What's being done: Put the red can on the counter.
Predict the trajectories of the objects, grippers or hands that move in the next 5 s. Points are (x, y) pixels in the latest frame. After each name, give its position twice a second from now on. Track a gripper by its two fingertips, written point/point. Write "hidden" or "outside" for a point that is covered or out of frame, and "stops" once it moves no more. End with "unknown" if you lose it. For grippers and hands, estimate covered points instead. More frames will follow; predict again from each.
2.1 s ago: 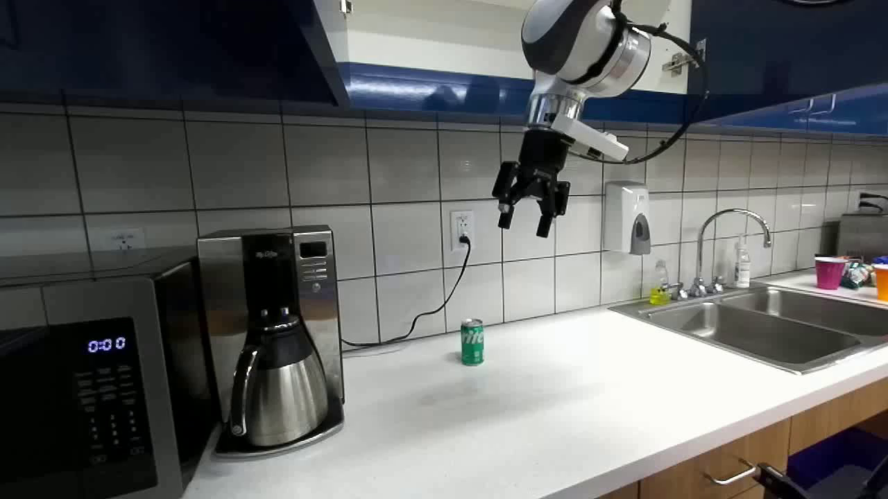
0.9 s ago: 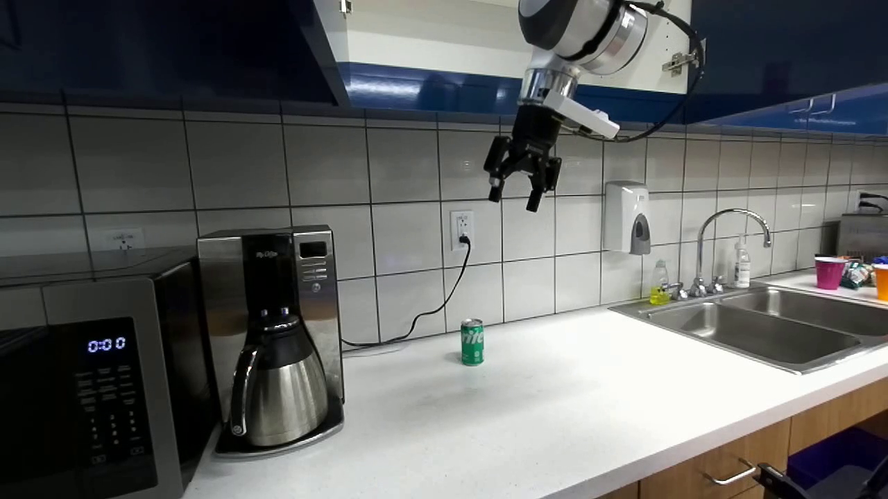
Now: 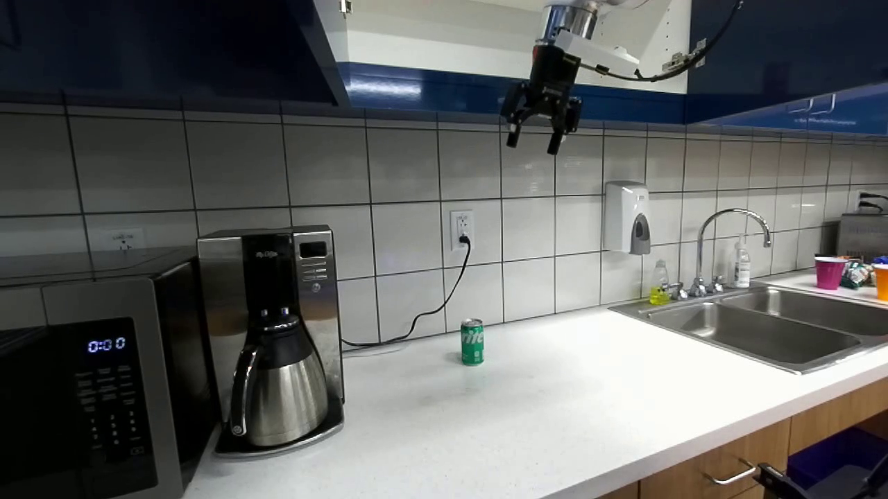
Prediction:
gripper: (549, 154)/(513, 149) (562, 118)/(524, 111) (566, 90)/(527, 82) (584, 76)/(544, 68) (586, 74)/(547, 68) (574, 78)/(536, 73) (566, 73)/(529, 68) stops

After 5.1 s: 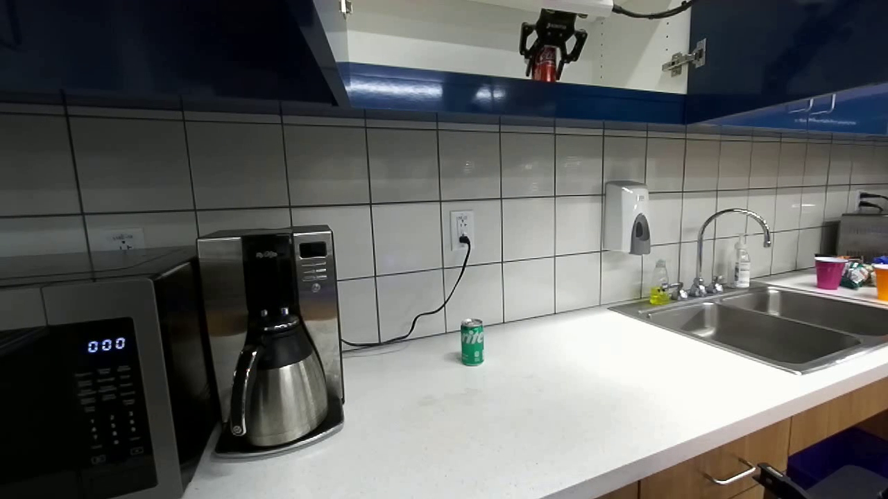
red soda can: (545, 64) (537, 62) (530, 59) (533, 45) (548, 37) (554, 76) (558, 122) (552, 189) (556, 241) (559, 290) (554, 319)
gripper: (556, 77)/(528, 74) (551, 78)/(527, 75) (538, 71)/(514, 68) (542, 51)/(517, 48) (559, 42)/(533, 39) (567, 72)/(539, 69) (570, 127)/(542, 125) (563, 196)/(537, 194) (567, 255)/(542, 254) (570, 298)/(546, 298) (574, 335)/(551, 336)

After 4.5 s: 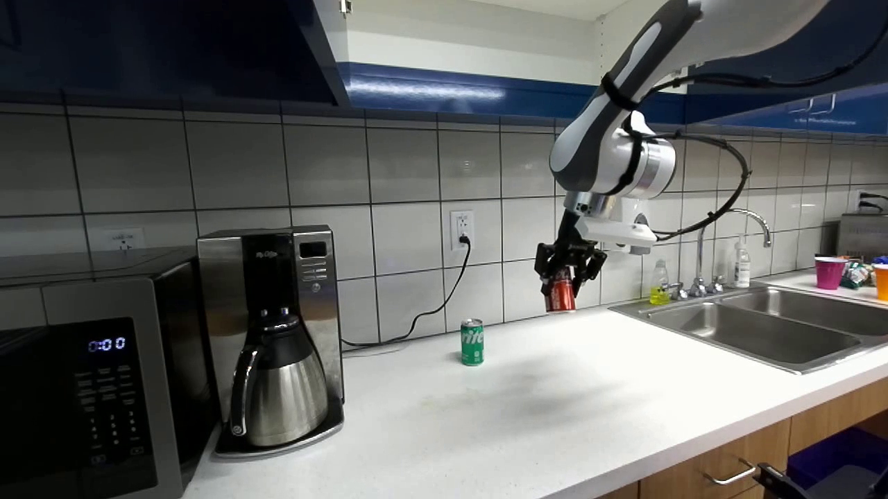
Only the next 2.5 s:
red soda can: (559, 288) (554, 317) (549, 346) (544, 356) stops
gripper: (570, 295)/(546, 295) (574, 333)/(551, 334) (560, 356)/(538, 359) (556, 356)/(531, 360) (565, 352)/(533, 356) (583, 341)/(550, 344)

